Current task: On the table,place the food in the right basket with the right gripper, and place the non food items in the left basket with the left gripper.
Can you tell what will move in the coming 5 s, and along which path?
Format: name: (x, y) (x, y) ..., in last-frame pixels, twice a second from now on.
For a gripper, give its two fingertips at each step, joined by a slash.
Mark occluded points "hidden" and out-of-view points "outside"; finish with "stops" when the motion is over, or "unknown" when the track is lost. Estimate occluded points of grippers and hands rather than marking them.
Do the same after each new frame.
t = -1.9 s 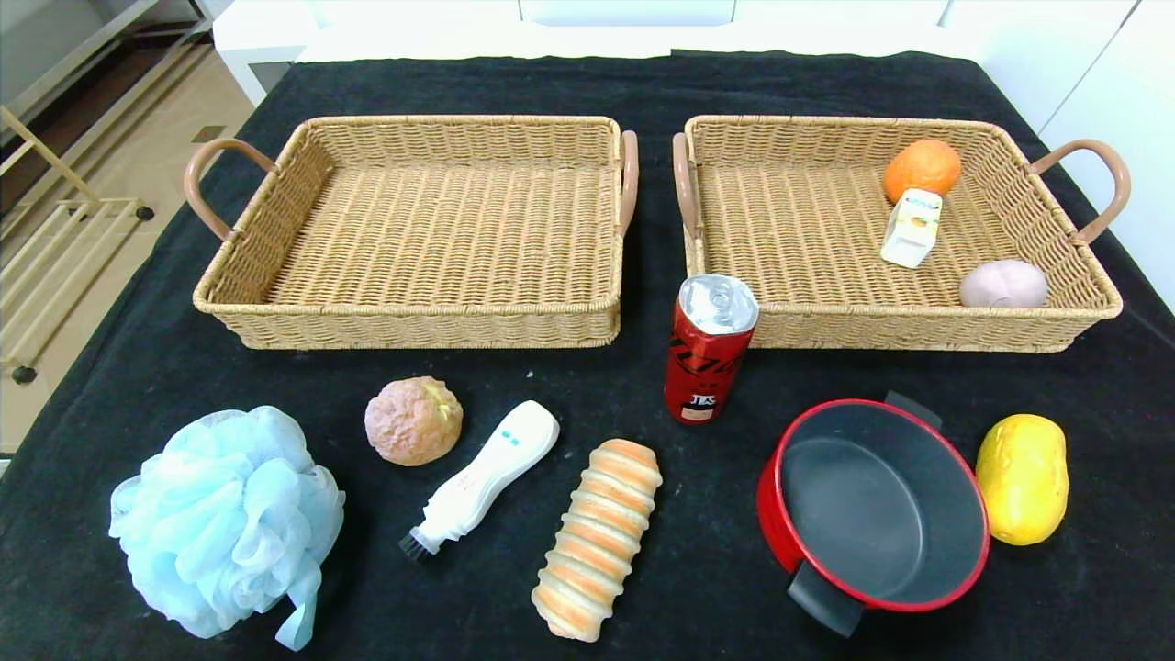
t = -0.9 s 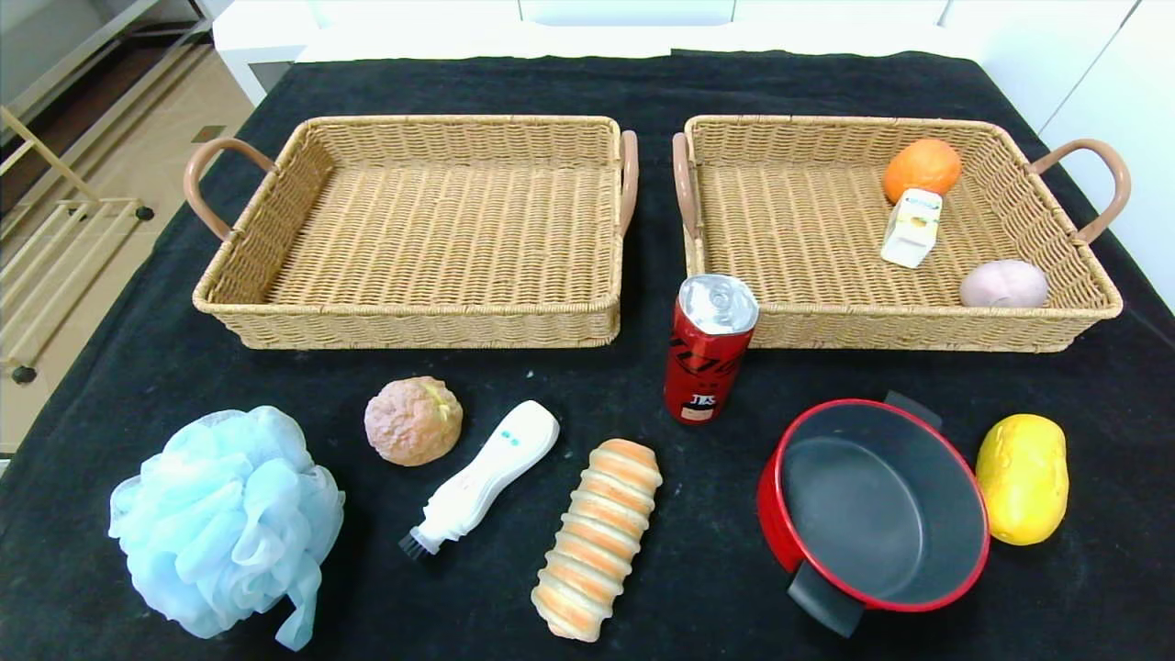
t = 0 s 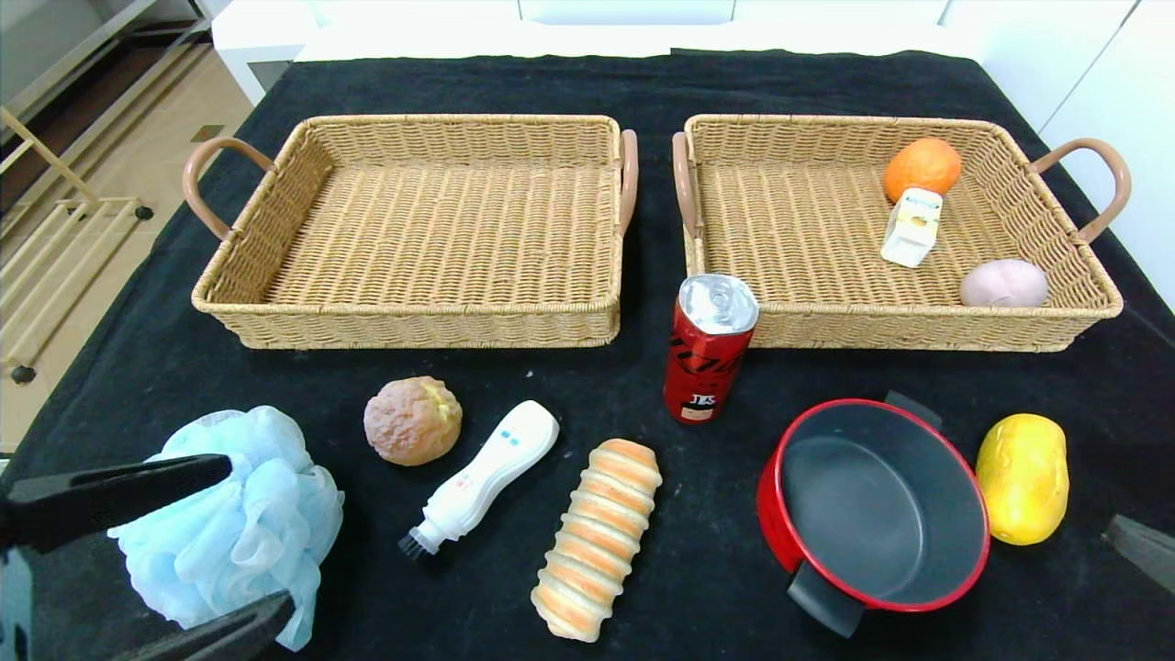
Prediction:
robot's left gripper: (230, 466)/(281, 602) (346, 408)/(406, 516) (356, 423)/(422, 520) (334, 408)/(402, 503) (333, 408)/(402, 504) (331, 407)/(400, 502) (330, 407)/(399, 502) (325, 404)/(396, 501) stops
robot's right gripper: (1118, 522)/outside (1053, 507)/(1139, 449) (1045, 495)/(1133, 442) (1047, 444)/(1139, 410) (1062, 418)/outside (1025, 415)/(1145, 456) (1002, 425)/(1117, 478) (974, 440)/(1084, 494) (965, 447)/(1073, 501) (983, 462)/(1045, 492) (984, 466)/(1044, 495)

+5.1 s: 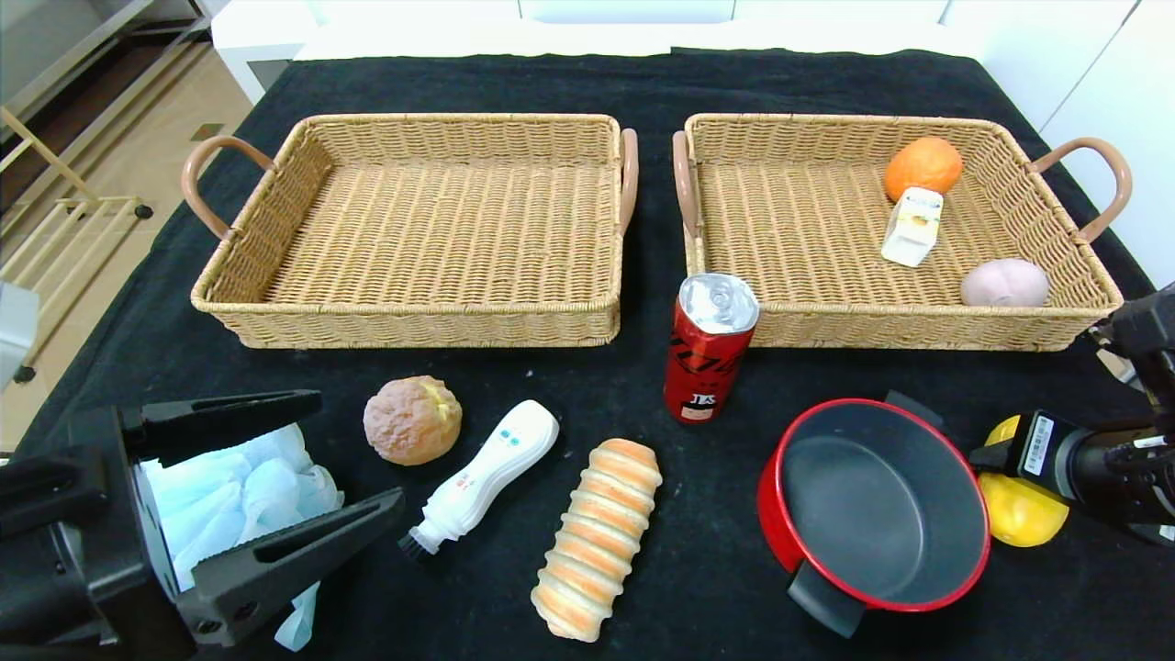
yellow mango: (1024, 481) (1048, 465) (1088, 413) (1100, 303) (1027, 251) (955, 212) (907, 199) (862, 224) (844, 231) stops
robot's left gripper: (317, 403)/(388, 503) (319, 409)/(390, 511) (319, 408)/(390, 511) (317, 407)/(388, 511) (307, 404)/(378, 513) (308, 406)/(380, 515) (312, 408)/(383, 516) (314, 408)/(385, 517) (317, 413)/(387, 523) (320, 415)/(390, 526) (322, 417)/(392, 531)
robot's right gripper: (984, 466)/(1044, 495) (1006, 448)/(1067, 474) (1038, 397)/(1102, 415) (1049, 296)/(1117, 308) (987, 244)/(1050, 256) (911, 205)/(968, 215) (865, 197)/(917, 206) (839, 202)/(897, 212) (830, 193)/(910, 206) (820, 220)/(918, 226) (851, 301)/(958, 290)

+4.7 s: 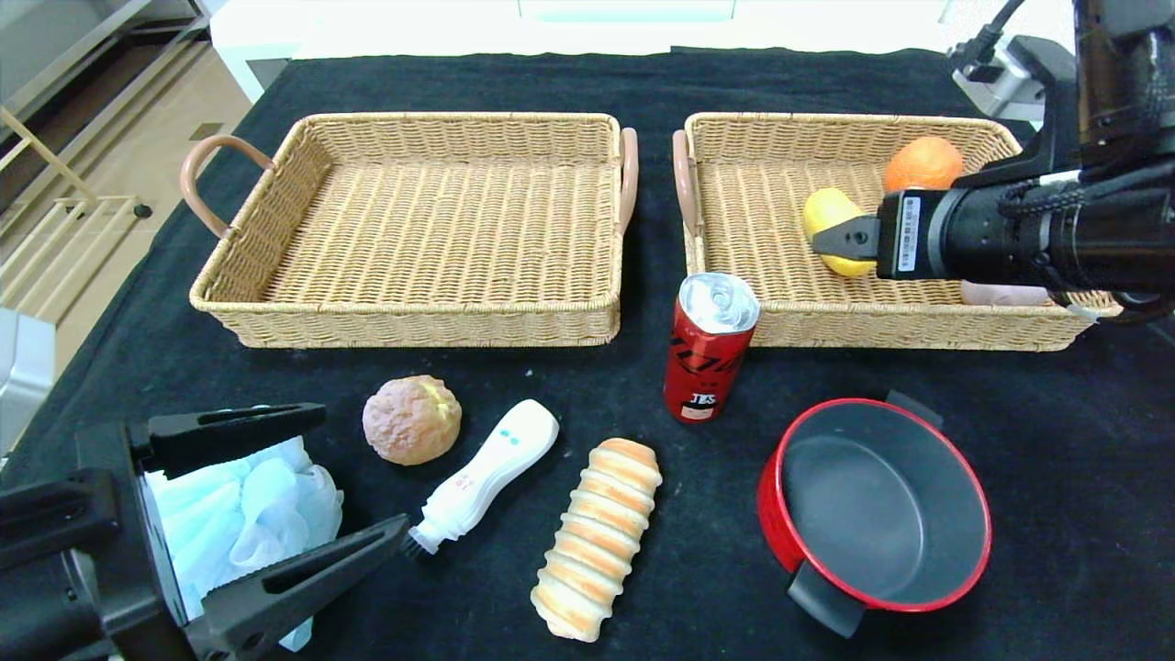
robot's right gripper: (824, 241)/(927, 242) (866, 327)/(972, 311) (890, 434)/(984, 386) (787, 455)/(884, 390) (718, 438)/(820, 377) (676, 400)/(783, 352) (656, 375)/(762, 336) (651, 352)/(756, 322) (657, 341)/(761, 316) (650, 340)/(754, 316) (663, 342)/(736, 324)

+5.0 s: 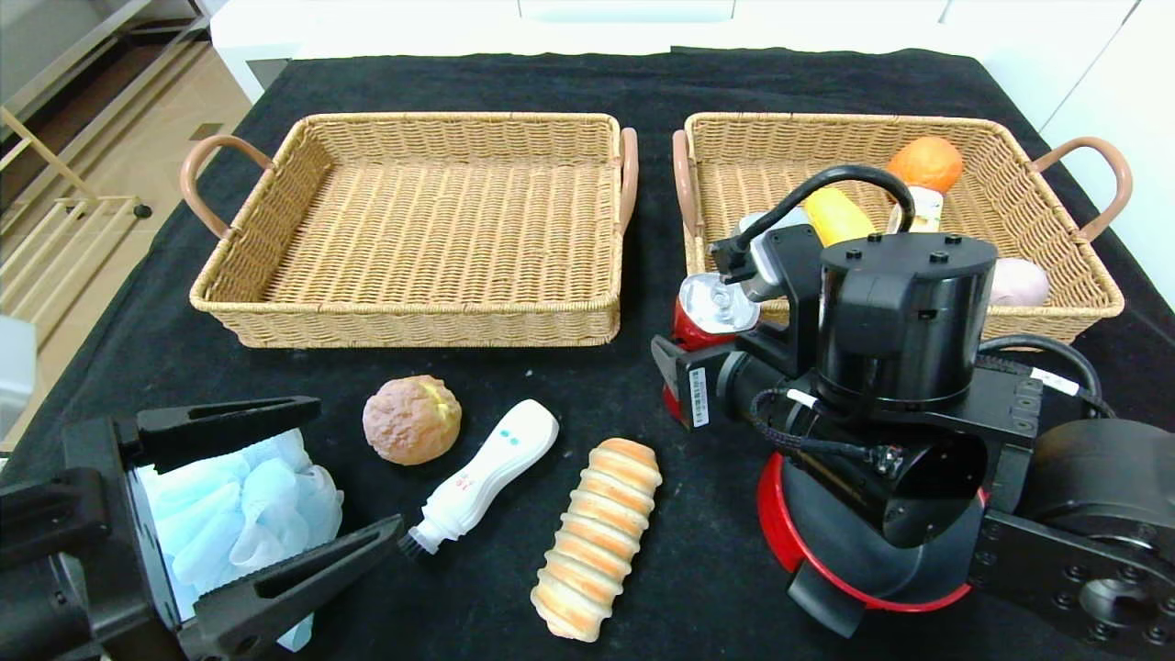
red soda can: (709, 349) (710, 347) (723, 339) (741, 327) (771, 287) (818, 186) (815, 144) (792, 148) (775, 166) (760, 191) (760, 191)
robot's right gripper: (663, 342)/(736, 324) (668, 345)/(728, 330) (670, 346)/(730, 330) (682, 341)/(745, 322) (713, 292)/(780, 275) (774, 155)/(840, 154) (773, 120)/(834, 124) (754, 139)/(809, 142) (747, 145)/(805, 149) (737, 144)/(817, 148) (747, 169)/(844, 170)

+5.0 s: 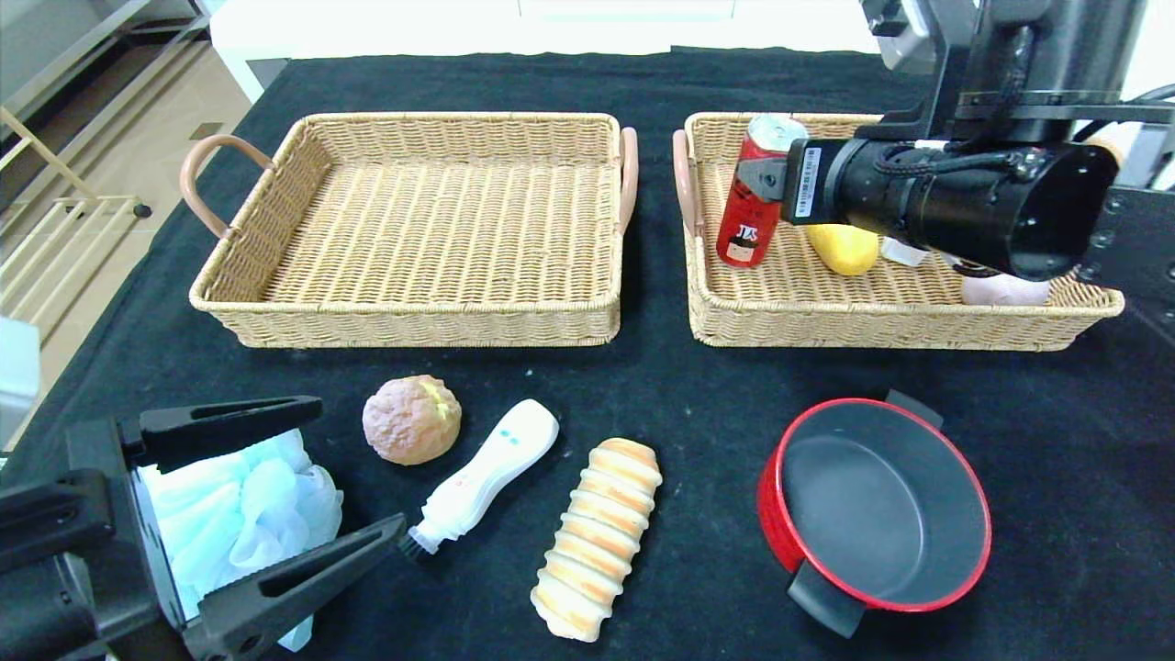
red pot with gray handles: (874, 507) (874, 507) (874, 507) (874, 507) (874, 507) (874, 507) (874, 507) (867, 535) (870, 539) (781, 450) (679, 346)
robot's right gripper: (747, 169)/(844, 170) (804, 227)/(920, 215) (917, 355)/(1041, 344) (941, 454)/(1063, 448) (910, 497)/(1022, 496) (869, 503)/(975, 500) (889, 511)/(942, 510) (910, 515)/(921, 515) (913, 518)/(923, 518) (906, 454)/(917, 454) (782, 366)/(794, 366)

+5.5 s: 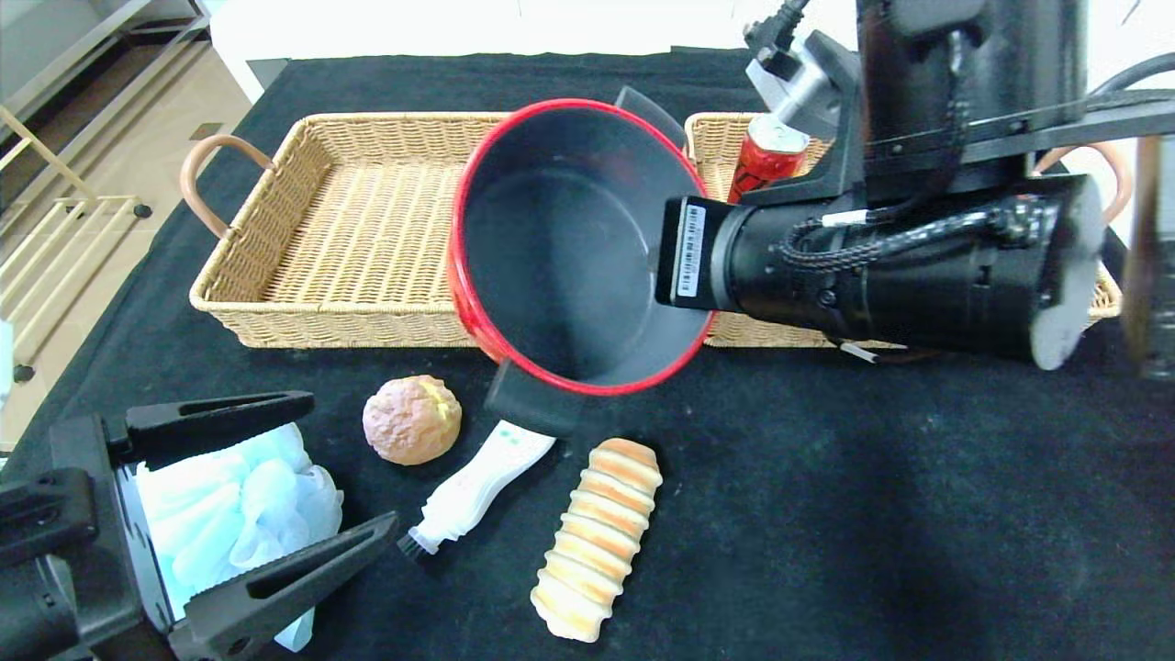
red pot with gray handles: (584, 250) (510, 224) (505, 217) (521, 195) (521, 196) (525, 213) (529, 231) stops
robot's right gripper: (654, 262)/(666, 264) (584, 223)/(595, 224) (578, 209)/(589, 210) (591, 189)/(601, 190) (590, 187)/(600, 189) (568, 193)/(620, 198) (554, 205)/(637, 210) (583, 254)/(683, 248) (618, 306)/(729, 292) (621, 381)/(737, 352) (612, 458)/(731, 423)

